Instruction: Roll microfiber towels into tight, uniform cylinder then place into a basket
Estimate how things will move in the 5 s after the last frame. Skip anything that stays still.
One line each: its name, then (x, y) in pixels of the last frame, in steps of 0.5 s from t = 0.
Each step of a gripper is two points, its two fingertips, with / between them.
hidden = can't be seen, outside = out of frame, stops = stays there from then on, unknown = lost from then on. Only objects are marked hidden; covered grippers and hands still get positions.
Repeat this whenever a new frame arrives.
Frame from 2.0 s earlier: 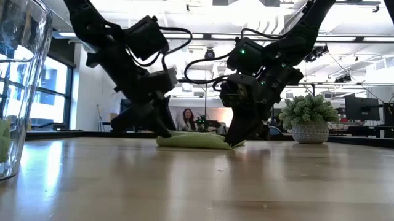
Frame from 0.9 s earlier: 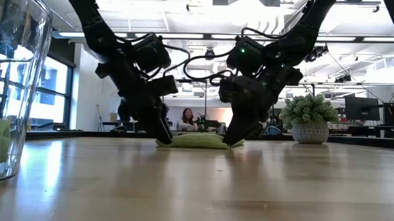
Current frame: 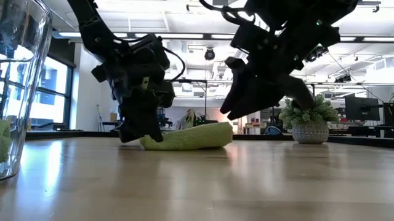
left gripper: (161, 141)/(156, 138) (161, 142)/(157, 139) (155, 135)/(154, 132) (150, 128)/(154, 124) (160, 135)/(167, 129) (166, 142)/(170, 137) (167, 144)/(169, 140) (166, 143)/(167, 138) (167, 134)/(167, 130) (165, 111)/(167, 108) (162, 119)/(168, 116)
right gripper: (229, 118)/(221, 112) (226, 138)/(219, 128) (220, 149)/(216, 140) (215, 147)/(212, 143) (217, 144)/(215, 140) (233, 135)/(227, 130) (235, 136)/(228, 127) (226, 144)/(220, 132) (224, 149)/(219, 137) (221, 149)/(218, 143) (219, 146)/(216, 141)

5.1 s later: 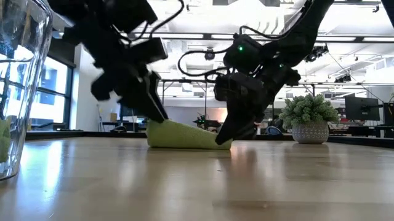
green microfiber towel: (185, 136) (190, 141) (193, 139) (191, 139) (188, 139) (191, 139) (194, 138) (196, 139) (196, 138) (193, 139) (188, 140)
left gripper: (162, 122)/(168, 119) (164, 146)/(166, 142) (165, 144)/(166, 140) (164, 143)/(166, 139) (160, 140)/(162, 137) (166, 136)/(169, 132) (172, 135)/(177, 129) (172, 144)/(175, 140) (173, 139)/(176, 136) (172, 139)/(174, 135) (170, 133)/(173, 130)
right gripper: (219, 145)/(215, 141) (220, 144)/(217, 140) (234, 129)/(225, 125) (228, 139)/(219, 128) (224, 147)/(220, 142) (224, 147)/(221, 143) (226, 145)/(222, 142) (231, 136)/(228, 133) (233, 128)/(229, 123) (224, 140)/(217, 131) (219, 147)/(215, 140)

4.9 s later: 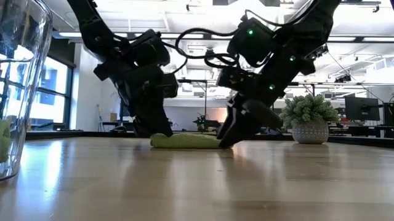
green microfiber towel: (190, 141) (185, 136) (186, 136) (188, 139) (188, 139) (187, 139) (183, 138) (181, 137) (186, 138) (190, 139) (192, 139)
left gripper: (169, 138)/(172, 135) (172, 120)/(175, 117) (175, 128)/(179, 124) (171, 143)/(175, 141) (171, 142)/(174, 141) (168, 142)/(172, 140) (158, 141)/(162, 137) (152, 140)/(155, 135) (162, 143)/(165, 138) (172, 145)/(175, 141) (174, 145)/(178, 141)
right gripper: (220, 147)/(217, 139) (213, 146)/(211, 142) (211, 144)/(209, 140) (216, 138)/(212, 135) (229, 126)/(219, 121) (222, 149)/(213, 135) (213, 147)/(208, 138) (207, 145)/(205, 141) (212, 142)/(209, 138) (216, 140)/(214, 136) (218, 140)/(214, 133)

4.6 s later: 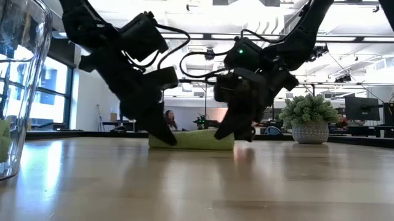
green microfiber towel: (191, 139) (192, 139) (193, 139) (193, 139) (192, 139) (191, 139) (190, 139) (181, 118) (168, 67) (145, 14) hidden
left gripper: (174, 145)/(177, 142) (175, 144)/(178, 141) (176, 143)/(179, 140) (183, 144)/(185, 140) (191, 145)/(193, 141) (199, 145)/(201, 141) (199, 146)/(200, 141) (190, 122)/(192, 118) (178, 68)/(181, 64) (157, 17)/(161, 11) outside
right gripper: (217, 139)/(215, 136) (218, 140)/(213, 133) (218, 140)/(212, 130) (217, 142)/(211, 134) (215, 145)/(211, 139) (213, 149)/(211, 144) (231, 135)/(227, 131) (257, 91)/(253, 89) (266, 59)/(264, 56) (279, 69)/(278, 65) (285, 74)/(284, 71)

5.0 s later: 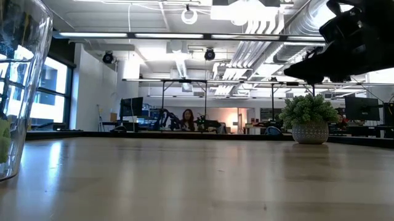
green microfiber towel: hidden hidden hidden (5, 62) (3, 76) (1, 90) hidden hidden hidden hidden hidden
right gripper: (285, 74)/(284, 71) (286, 78)/(284, 74) (286, 82)/(285, 78) (287, 86)/(285, 81) (288, 89)/(286, 85) (289, 92)/(287, 89) (292, 98)/(290, 95) (296, 107)/(294, 103) (298, 103)/(297, 100) (298, 81)/(297, 78) (298, 62)/(297, 58)

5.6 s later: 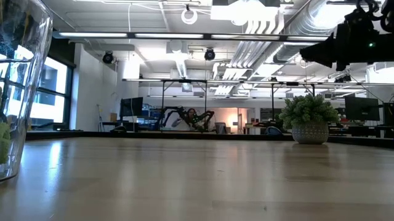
left gripper: outside outside outside outside (130, 32)/(135, 23) (116, 65)/(120, 53) (111, 77)/(113, 65) (106, 72)/(107, 60) (101, 63)/(102, 50) (101, 58)/(101, 45) (100, 56)/(100, 42)
right gripper: (302, 58)/(300, 52) (306, 72)/(304, 70) (309, 80)/(307, 78) stops

